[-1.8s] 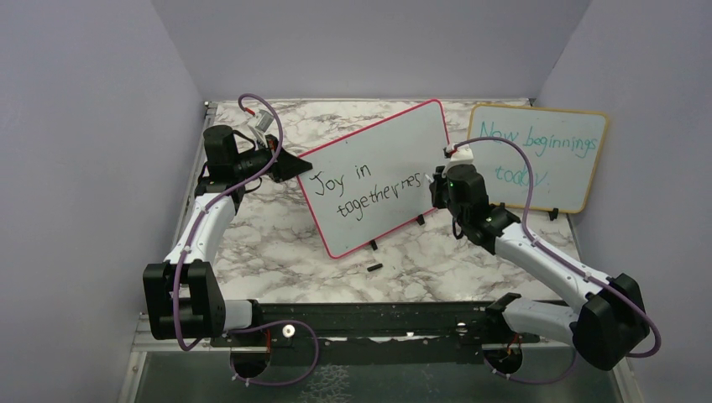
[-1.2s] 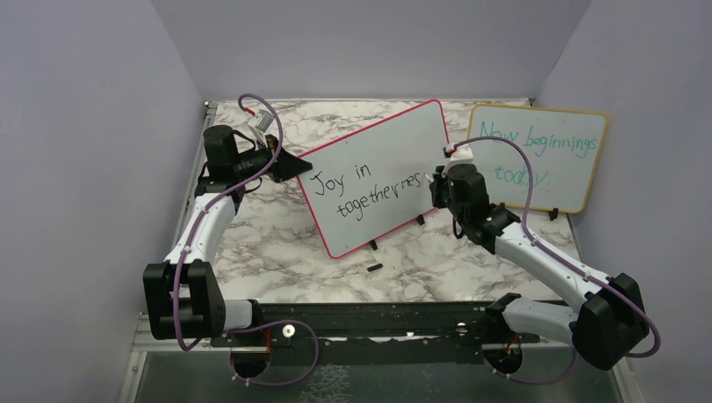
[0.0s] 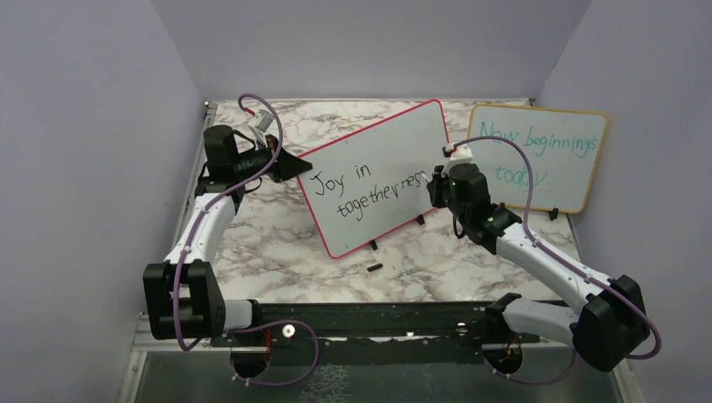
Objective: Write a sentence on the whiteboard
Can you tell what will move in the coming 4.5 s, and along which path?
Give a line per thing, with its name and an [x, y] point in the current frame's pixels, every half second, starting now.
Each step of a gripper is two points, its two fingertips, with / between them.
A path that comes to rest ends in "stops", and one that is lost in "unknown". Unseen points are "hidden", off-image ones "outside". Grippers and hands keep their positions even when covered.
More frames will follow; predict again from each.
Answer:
white marker pen: [434, 181] [434, 184] [435, 187] [434, 189] [438, 187] [441, 185] [441, 184] [450, 184] [462, 186] [472, 189]
robot's left gripper: [310, 164]/[311, 164] [310, 164]/[311, 164] [310, 164]/[311, 164] [310, 164]/[311, 164] [310, 164]/[311, 164] [310, 164]/[311, 164] [310, 164]/[311, 164] [306, 160]/[309, 162] [282, 151]/[306, 157] [305, 172]/[330, 184]
robot's right gripper: [429, 184]/[432, 183] [430, 188]/[433, 188] [433, 192]/[436, 191] [431, 195]/[434, 194] [440, 189]/[444, 189] [439, 187]/[442, 187] [438, 187]/[441, 187] [449, 184]/[453, 184] [461, 184]/[465, 184] [473, 188]/[476, 188]

